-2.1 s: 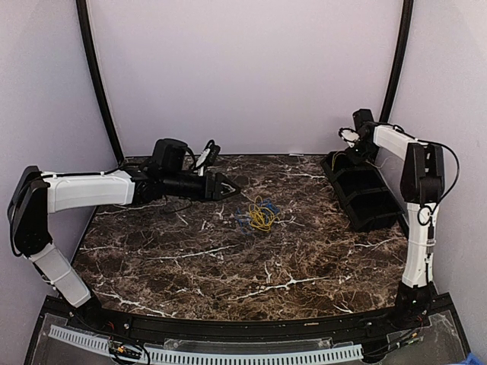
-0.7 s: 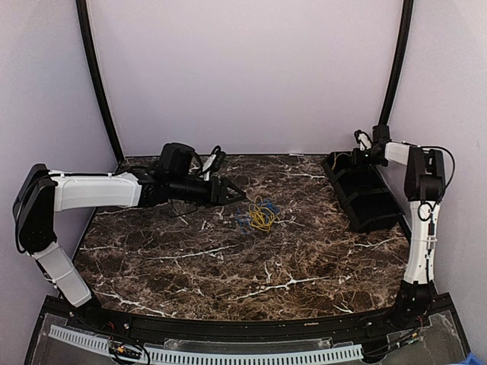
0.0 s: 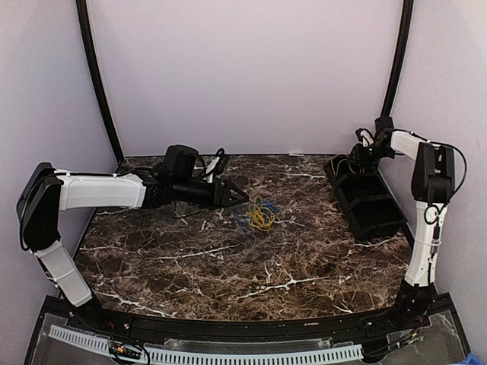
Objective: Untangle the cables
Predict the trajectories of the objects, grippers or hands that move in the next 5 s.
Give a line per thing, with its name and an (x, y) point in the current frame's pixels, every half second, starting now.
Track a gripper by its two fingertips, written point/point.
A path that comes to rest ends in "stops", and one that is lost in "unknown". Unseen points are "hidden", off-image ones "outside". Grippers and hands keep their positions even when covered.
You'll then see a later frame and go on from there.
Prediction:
robot's right gripper: (347, 161)/(354, 163) (353, 157)/(365, 158) (355, 146)/(367, 147) (359, 153)/(365, 153) (359, 154)/(363, 155) (360, 152)/(366, 152) (361, 150)/(367, 151) (360, 154)/(365, 154) (361, 155)/(361, 155) (363, 151)/(363, 151) (358, 150)/(364, 151)

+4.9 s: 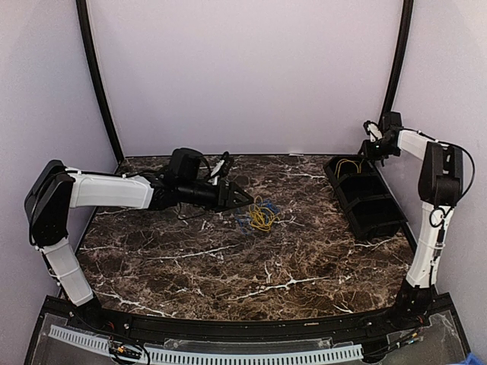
robot's left gripper: (243, 205)/(253, 202) (243, 206)/(253, 203) (244, 210)/(254, 207) (244, 210)/(254, 207) (244, 211)/(254, 207) (244, 211)/(254, 207) (244, 211)/(254, 207) (243, 212)/(253, 209) (244, 217)/(255, 213) stops
robot's right gripper: (359, 154)/(365, 155) (357, 154)/(364, 155) (359, 152)/(365, 153) (362, 151)/(368, 152) (360, 153)/(365, 154) (361, 156)/(361, 156) (362, 144)/(362, 144) (357, 150)/(365, 152) (357, 152)/(361, 153) (356, 154)/(356, 154) (355, 152)/(355, 152)

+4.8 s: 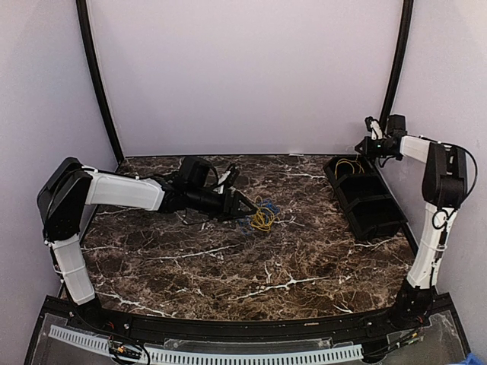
yellow cable: (261, 214) (261, 214) (261, 214) (261, 214) (261, 214) (261, 215) (258, 221) (255, 228) (252, 234) stops
yellow cable: (263, 217) (263, 217) (263, 217) (263, 217) (263, 217) (262, 218) (259, 224) (255, 232) (252, 240) stops
blue cable: (257, 216) (257, 216) (257, 216) (257, 216) (257, 216) (257, 216) (257, 220) (258, 225) (258, 230) stops
robot's left gripper: (245, 216)/(255, 212) (246, 217)/(257, 213) (244, 217)/(256, 214) (232, 195)/(244, 195) (244, 202)/(256, 202) (251, 200)/(261, 200) (258, 200)/(261, 200) (262, 192)/(262, 192) (256, 211)/(257, 211) stops
robot's right gripper: (356, 148)/(356, 148) (356, 158)/(356, 158) (358, 161)/(364, 161) (353, 160)/(360, 159) (311, 191)/(315, 188) (310, 192)/(313, 190) (309, 196)/(312, 194) (300, 184)/(304, 178) (268, 209)/(269, 197) (264, 223)/(264, 213) (262, 220)/(262, 212)

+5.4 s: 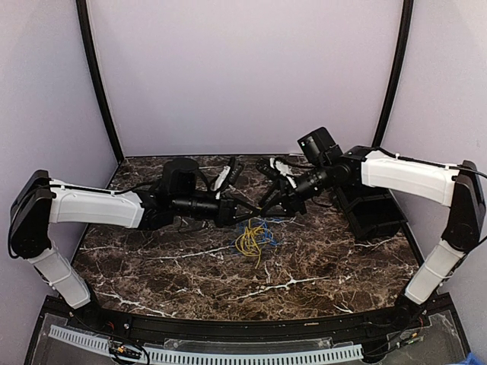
yellow cable: (250, 237) (250, 239) (256, 232) (255, 200) (274, 154) (291, 129) (307, 144) (291, 163) (279, 164) (279, 164) (266, 204)
yellow cable: (250, 241) (249, 243) (257, 238) (264, 219) (258, 213) (267, 211) (313, 224) (320, 229) (317, 230) (317, 230) (309, 236)
blue cable: (258, 235) (258, 236) (258, 232) (269, 227) (265, 226) (271, 225) (316, 235) (326, 236) (323, 237) (323, 237) (316, 241)
robot's left gripper: (258, 213)/(258, 213) (257, 215)/(258, 215) (257, 214)/(262, 217) (255, 225)/(260, 226) (252, 217)/(257, 217) (231, 230)/(241, 231) (212, 206)/(229, 213) (266, 188)/(278, 198) (287, 181)/(298, 192) (292, 179)/(293, 179) (255, 185)/(256, 185)
robot's right gripper: (261, 215)/(261, 206) (261, 217)/(261, 214) (260, 209)/(260, 209) (260, 172)/(260, 172) (296, 80)/(296, 79) (331, 19)/(331, 19) (318, 56)/(318, 56) (278, 99)/(278, 99) (263, 107)/(263, 107) (263, 110)/(263, 107) (280, 208)/(285, 194)

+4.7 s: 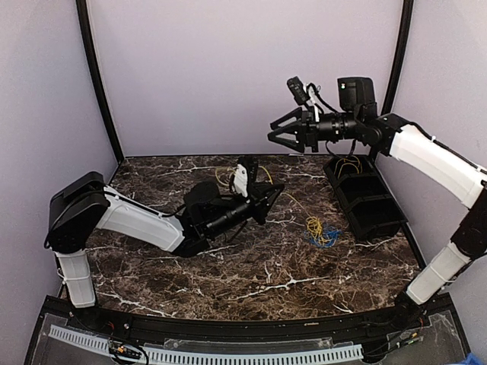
yellow cable: (274, 197) (260, 208) (236, 200) (187, 158) (142, 129) (120, 126) (35, 96) (118, 128) (206, 175) (215, 184) (224, 182)
yellow cable: (317, 230) (303, 240) (284, 236) (253, 213) (235, 210) (245, 228) (239, 234) (247, 230) (251, 227) stops
blue cable: (323, 237) (310, 243) (288, 239) (271, 227) (281, 227) (287, 222) (291, 221) stops
robot's left gripper: (282, 185)/(283, 185) (247, 191)/(247, 191) (219, 165)/(220, 166) (183, 126)/(184, 126) (125, 79)/(125, 79) (68, 22)/(69, 21) outside (161, 70)/(161, 70) (204, 115)/(205, 115) (215, 115)/(216, 115) (219, 116)/(219, 116)
robot's right gripper: (270, 137)/(273, 127) (274, 232)/(278, 219) (267, 230)/(268, 228) (261, 216)/(263, 211) (283, 223)/(284, 222) (294, 216)/(295, 216) (297, 214)/(298, 214) (296, 172)/(303, 162) (276, 152)/(280, 138) (240, 155)/(242, 140) (233, 149)/(234, 148)

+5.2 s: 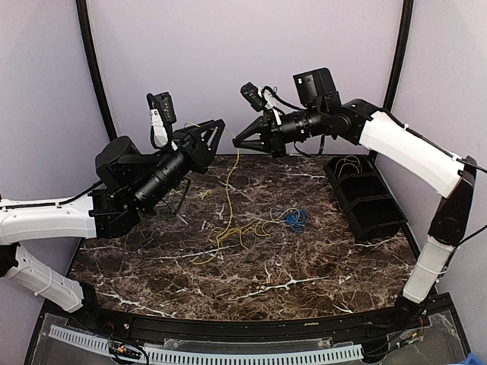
yellow cable: (219, 194) (285, 141) (336, 148) (354, 152) (354, 157) (355, 162) (356, 167) (356, 172) (354, 178) (356, 180) (358, 180)
robot's left gripper: (215, 124)/(223, 123) (209, 172)/(224, 174) (204, 179)/(218, 180) (205, 182)/(220, 183) (205, 185)/(220, 186) (206, 185)/(221, 186) (206, 186)/(220, 187) (206, 188)/(220, 189) (205, 193)/(219, 193) stops
robot's right gripper: (235, 143)/(235, 143) (301, 102)/(301, 102) (357, 106)/(357, 106) (370, 110)/(370, 110) (372, 123)/(372, 123) (381, 133)/(382, 133) (383, 136)/(384, 136) (357, 150)/(357, 150) (354, 168)/(354, 168) (350, 174)/(353, 171) (361, 164)/(367, 157)

